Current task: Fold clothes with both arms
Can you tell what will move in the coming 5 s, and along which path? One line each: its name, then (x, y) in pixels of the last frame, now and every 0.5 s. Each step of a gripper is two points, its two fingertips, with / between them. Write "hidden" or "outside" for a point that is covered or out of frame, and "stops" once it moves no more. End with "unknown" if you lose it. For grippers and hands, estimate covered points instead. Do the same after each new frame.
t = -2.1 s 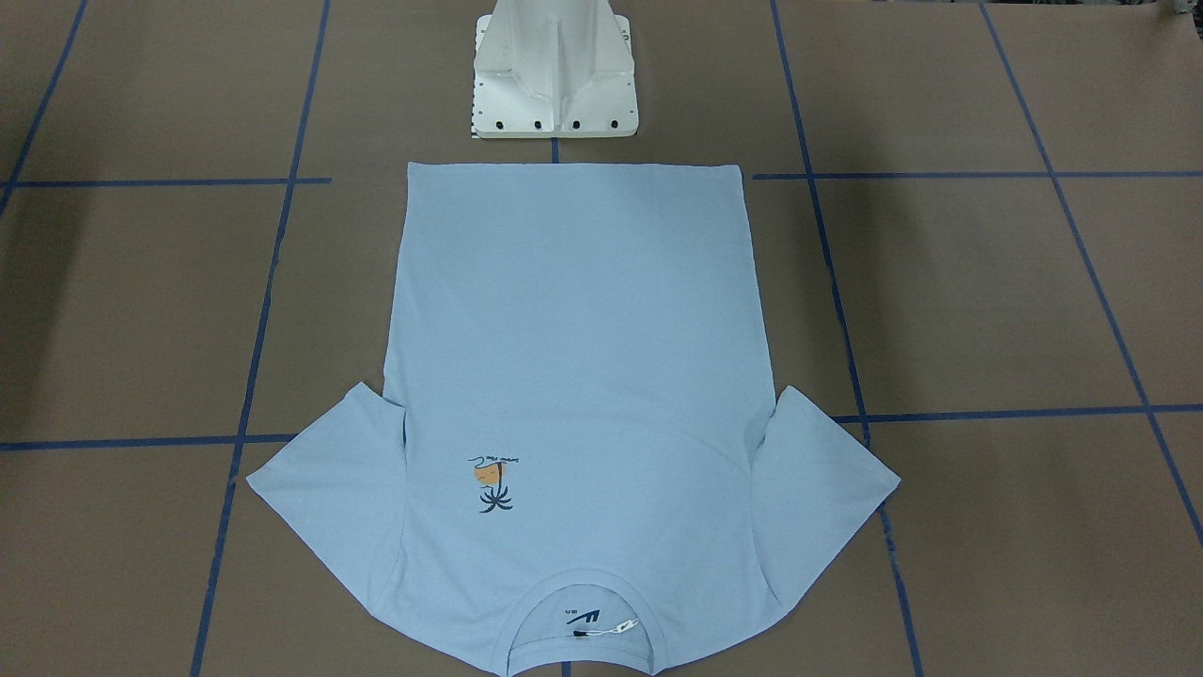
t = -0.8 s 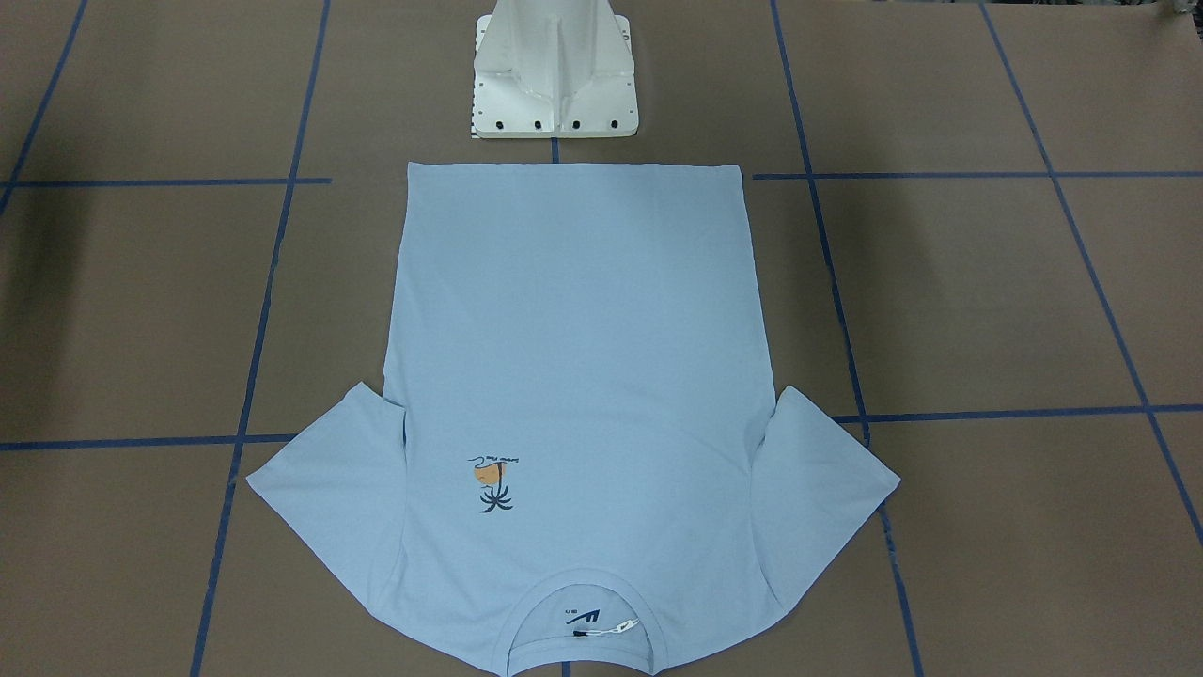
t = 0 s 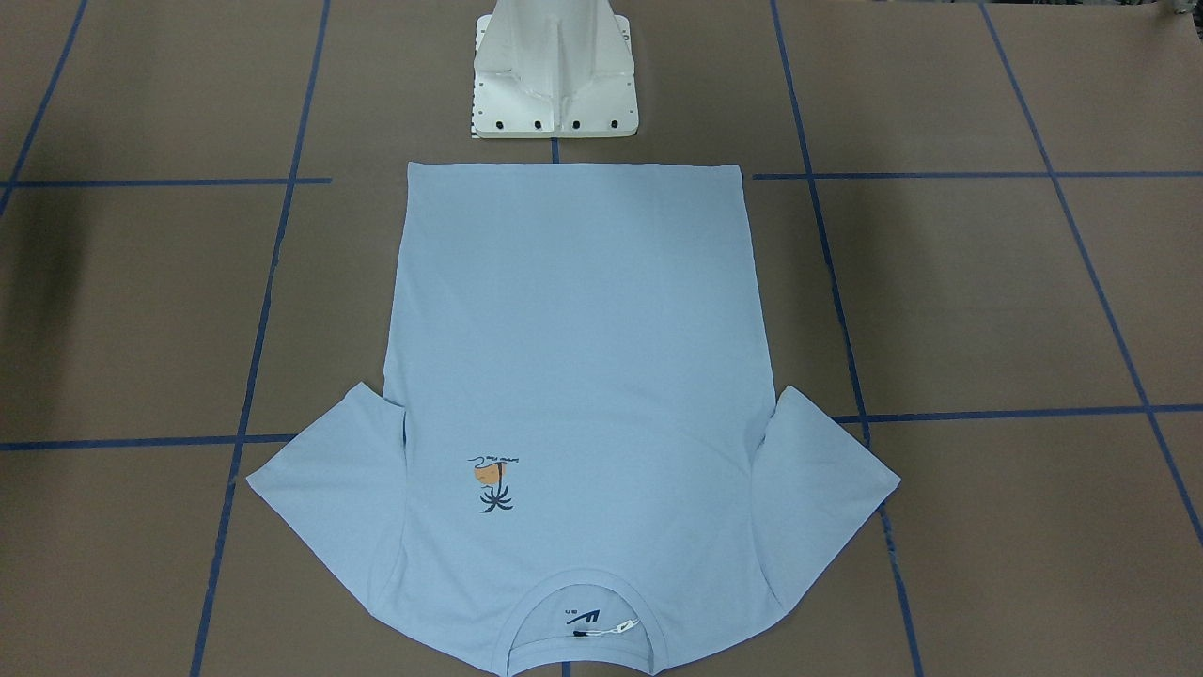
robot's right gripper: outside outside (128, 470)/(46, 474) (254, 471)/(190, 473) (257, 482)/(209, 484) (274, 475)/(235, 477) (272, 476)/(241, 478) (272, 479)/(250, 480) (266, 481)/(266, 481) (291, 486)/(291, 486) (396, 463)/(395, 463)

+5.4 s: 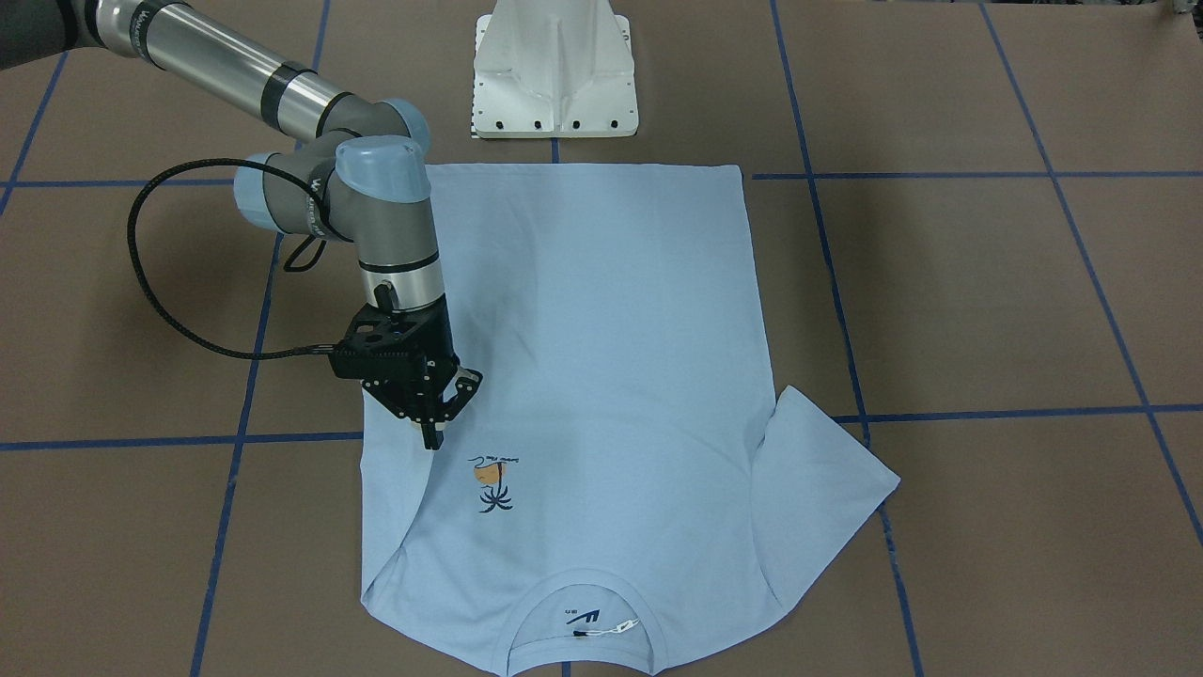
robot's left gripper: outside outside outside outside outside outside/(1182, 316) (1097, 427)/(1026, 415) (972, 479)/(929, 477) (936, 480)/(894, 477) (911, 474)/(875, 472) (911, 475)/(876, 474)
robot's right gripper: (447, 441)/(447, 441) (471, 438)/(471, 438) (472, 452)/(471, 452) (482, 460)/(462, 459) (460, 484)/(380, 479) (249, 487)/(143, 496) (16, 467)/outside outside stops

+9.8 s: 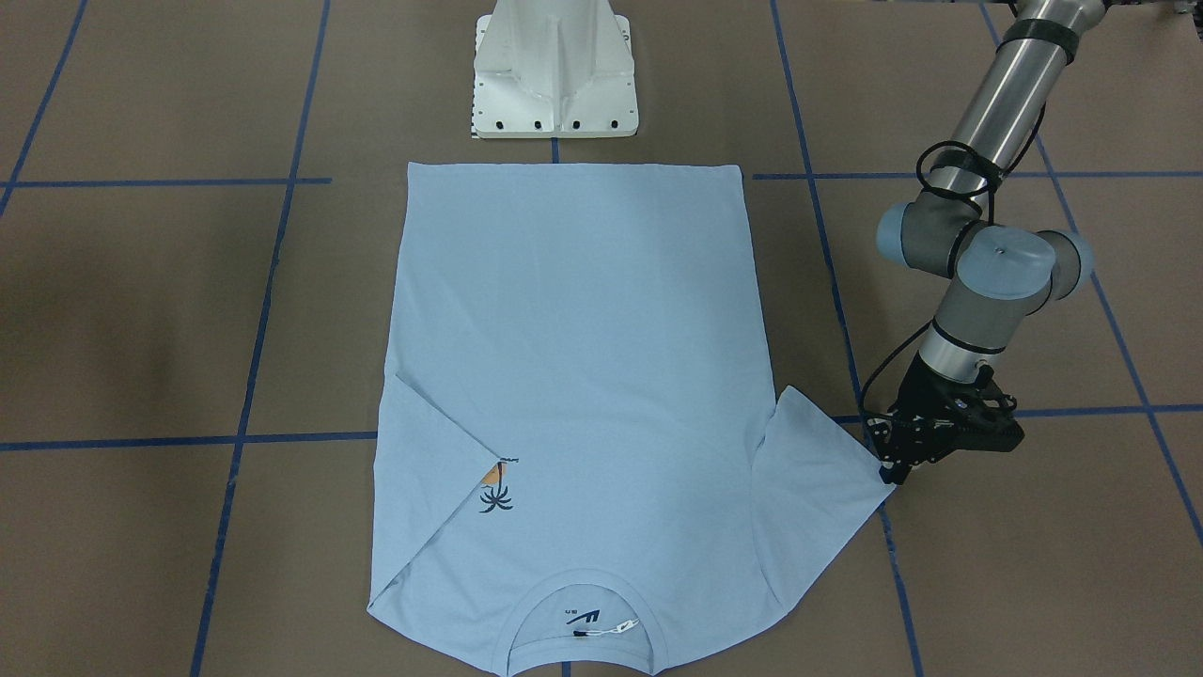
robot's left gripper: (894, 480)/(883, 479) (883, 480)/(882, 480) (862, 475)/(862, 475) (765, 462)/(764, 462) (699, 466)/(699, 466) (683, 479)/(682, 479) (707, 460)/(661, 461) (746, 371)/(677, 354) (758, 301)/(690, 276) (763, 284)/(702, 262) (792, 264)/(743, 253)
robot's right gripper: outside outside outside outside outside outside outside (121, 353)/(26, 366) (223, 264)/(145, 265) (288, 214)/(226, 209) (384, 175)/(332, 170)

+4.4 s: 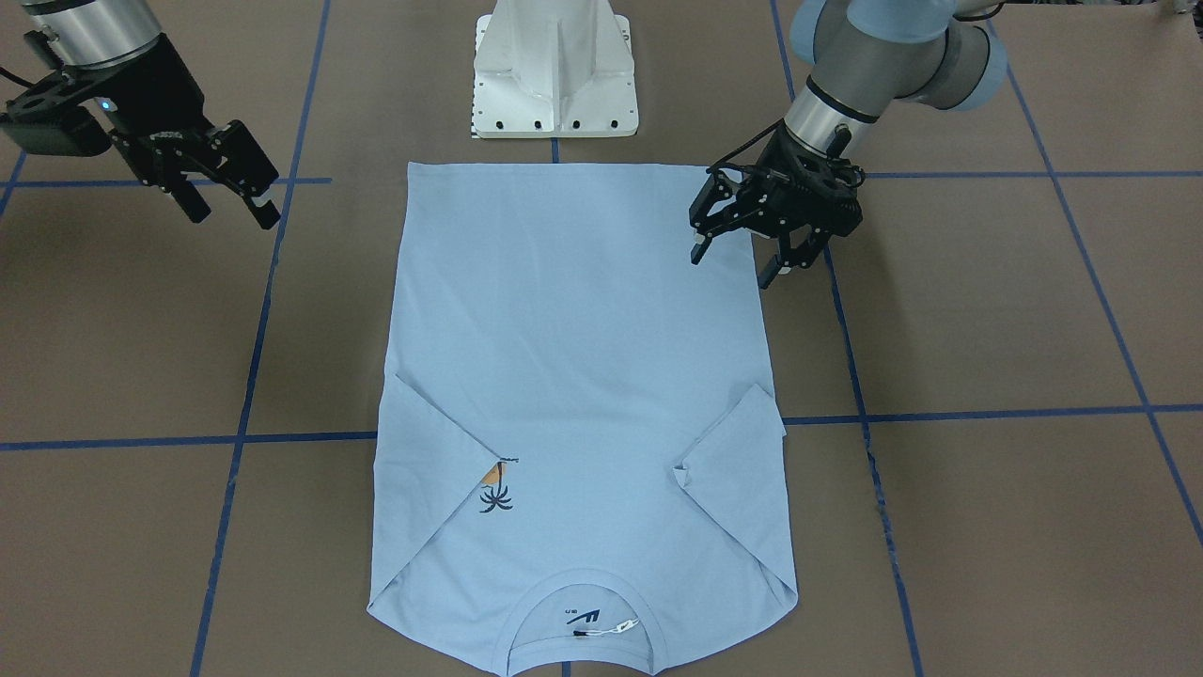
robot's left gripper: (759, 286)/(696, 262) (783, 270)/(734, 257) (798, 235)/(752, 229) (760, 205)/(720, 201) (744, 182)/(709, 180) (745, 175)/(710, 174) (740, 174)/(710, 173) (738, 174)/(709, 173) (733, 174)/(709, 172) (724, 173)/(718, 173) (717, 171)/(716, 171)
robot's right gripper: (273, 226)/(209, 220) (372, 180)/(318, 175) (409, 157)/(364, 153) (427, 139)/(386, 136) (432, 137)/(390, 134) (433, 136)/(391, 133) (433, 136)/(390, 134) (433, 137)/(390, 134) (433, 136)/(389, 134) (434, 136)/(390, 134) (430, 153)/(395, 148)

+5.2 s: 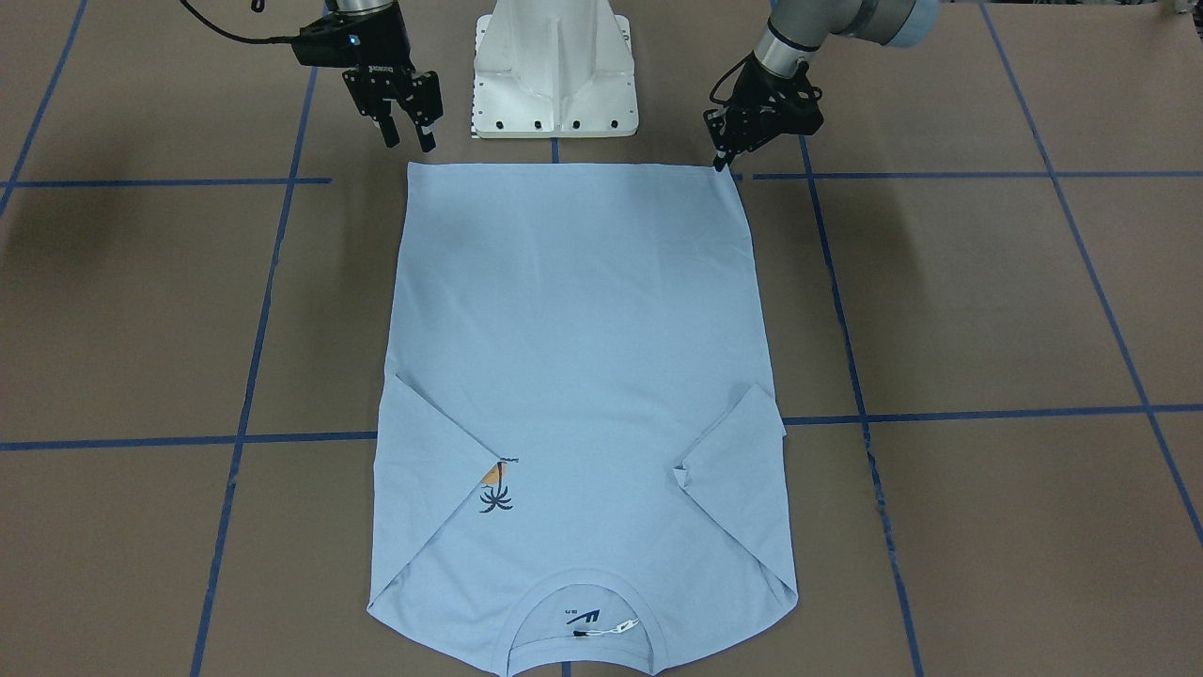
light blue T-shirt: (581, 412) (581, 412) (581, 412) (581, 412) (581, 412) (579, 381) (576, 330) (574, 291) (577, 331) (581, 371) (587, 393)
robot's left gripper: (714, 167)/(713, 167) (712, 166)/(710, 166) (710, 166)/(709, 166) (711, 166)/(710, 166) (711, 166)/(710, 166) (708, 154)/(707, 154) (705, 50)/(704, 50) (717, 35)/(715, 35) (749, 153)/(747, 152) (793, 285)/(791, 285) (796, 394)/(794, 394)
robot's right gripper: (426, 162)/(392, 156) (422, 170)/(388, 163) (425, 172)/(396, 167) (425, 174)/(402, 170) (420, 172)/(411, 171) (411, 160)/(410, 160) (387, 72)/(387, 72) (379, 53)/(378, 53) (361, 146)/(360, 146) (362, 307)/(361, 307) (375, 405)/(374, 405)

